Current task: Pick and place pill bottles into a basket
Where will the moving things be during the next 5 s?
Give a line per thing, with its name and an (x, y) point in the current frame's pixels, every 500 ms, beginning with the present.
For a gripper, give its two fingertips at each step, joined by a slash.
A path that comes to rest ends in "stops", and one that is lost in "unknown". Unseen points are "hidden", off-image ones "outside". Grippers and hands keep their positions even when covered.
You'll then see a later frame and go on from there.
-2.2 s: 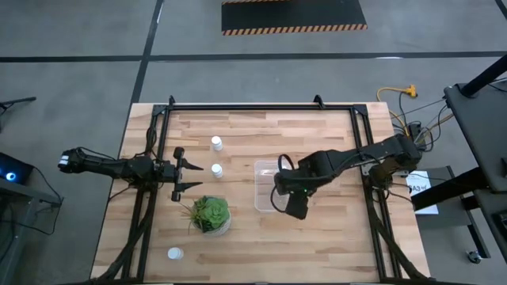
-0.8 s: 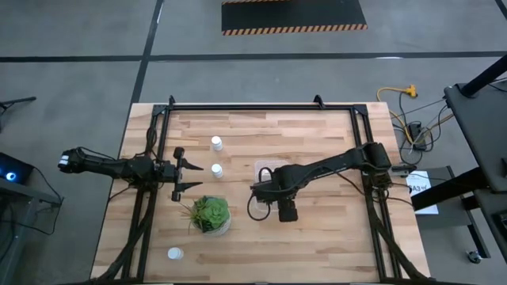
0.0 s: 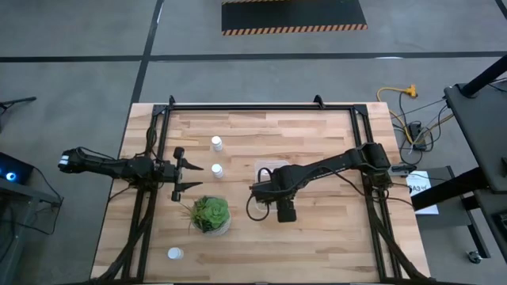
robot's right gripper: (283, 204)/(282, 196) (283, 205)/(282, 196) (284, 205)/(283, 196) (284, 207)/(282, 194) (282, 206)/(281, 191) (280, 202)/(279, 187) (279, 202)/(278, 187) (273, 191)/(270, 175) (287, 184)/(283, 167) (304, 177)/(301, 160) (338, 165)/(334, 148)

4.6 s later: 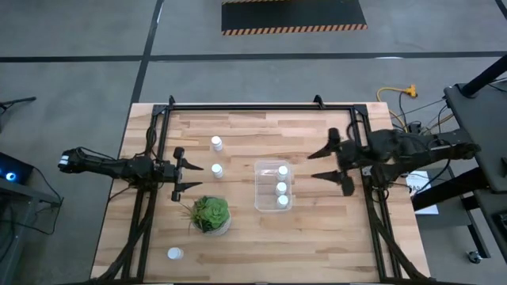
robot's left gripper: (203, 171)/(203, 182) (203, 171)/(203, 182) (203, 171)/(203, 182) (203, 171)/(203, 182) (203, 171)/(203, 182) (203, 171)/(203, 182) (203, 171)/(203, 182) (203, 169)/(203, 181) (183, 150)/(185, 163) (144, 133)/(145, 146) (154, 123)/(153, 135)
robot's right gripper: (311, 175)/(308, 158) (344, 164)/(339, 147) (363, 159)/(358, 142) (355, 160)/(350, 145) (342, 165)/(338, 151) (327, 175)/(325, 160) (321, 180)/(320, 166) stops

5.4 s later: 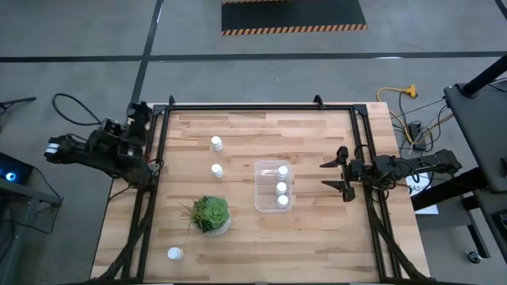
robot's left gripper: (154, 106)/(153, 117) (156, 93)/(154, 104) (184, 98)/(182, 109) (195, 94)/(195, 105) (199, 83)/(208, 91) (184, 79)/(195, 82) (203, 78)/(214, 82) (206, 93)/(216, 96) (210, 119)/(219, 125) (213, 122)/(220, 130) (212, 121)/(220, 131)

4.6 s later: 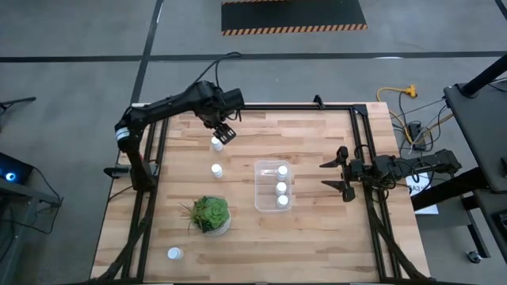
robot's left gripper: (213, 122)/(220, 130) (212, 121)/(220, 131) (213, 125)/(222, 136) (208, 133)/(216, 144) (214, 133)/(222, 143) (212, 137)/(220, 147) (213, 137)/(221, 147) (212, 137)/(220, 146) (214, 138)/(218, 143) (213, 137)/(218, 142) (221, 140)/(225, 145)

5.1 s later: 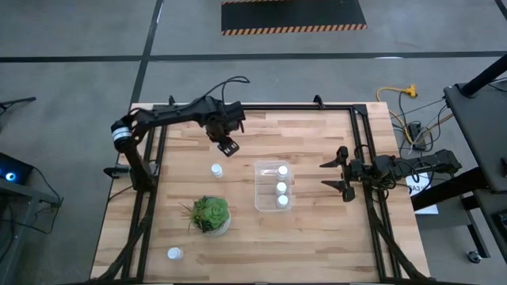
robot's left gripper: (222, 141)/(226, 146) (232, 146)/(235, 152) (238, 147)/(242, 153) (237, 155)/(240, 161) (237, 156)/(241, 162) (239, 158)/(244, 163) (253, 160)/(258, 165) (261, 162)/(265, 167) (258, 163)/(263, 168) (259, 164)/(264, 169) (259, 167)/(263, 172)

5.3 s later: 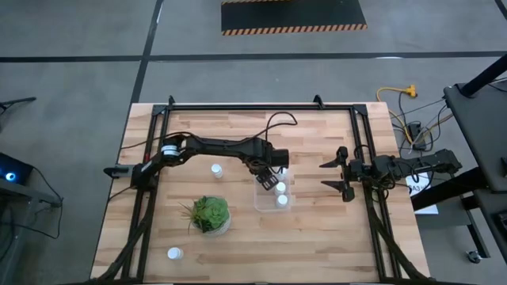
robot's left gripper: (257, 168)/(261, 173) (256, 168)/(261, 174) (257, 168)/(261, 174) (256, 167)/(262, 176) (261, 163)/(268, 172) (248, 159)/(257, 168) (229, 158)/(237, 168) (220, 163)/(228, 172) (215, 163)/(223, 171) stops

